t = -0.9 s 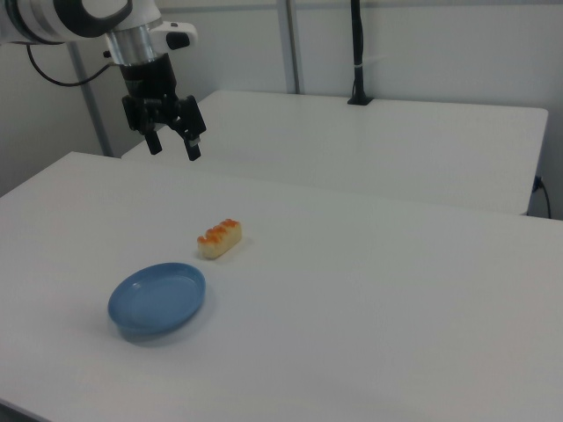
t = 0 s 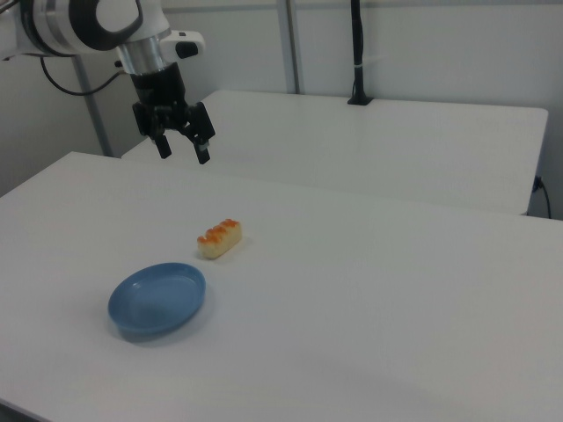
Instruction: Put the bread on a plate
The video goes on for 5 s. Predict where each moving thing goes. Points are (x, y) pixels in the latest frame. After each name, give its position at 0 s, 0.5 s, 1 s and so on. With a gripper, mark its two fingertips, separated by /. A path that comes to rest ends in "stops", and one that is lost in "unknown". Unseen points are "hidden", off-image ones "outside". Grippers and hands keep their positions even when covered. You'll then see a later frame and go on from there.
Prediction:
bread with orange topping: (219, 239) (219, 239) (219, 239) (219, 239) (220, 238) (210, 244) (185, 261) (160, 279) (153, 289) stops
gripper: (206, 162)/(171, 157) (225, 180)/(191, 175) (242, 216)/(210, 211) (240, 235)/(214, 226) (235, 241)/(218, 235) (230, 228)/(216, 224) (199, 240)/(182, 238) (170, 278)/(153, 274) (169, 290)/(150, 284) (177, 280)/(145, 271) (183, 214)/(149, 206)

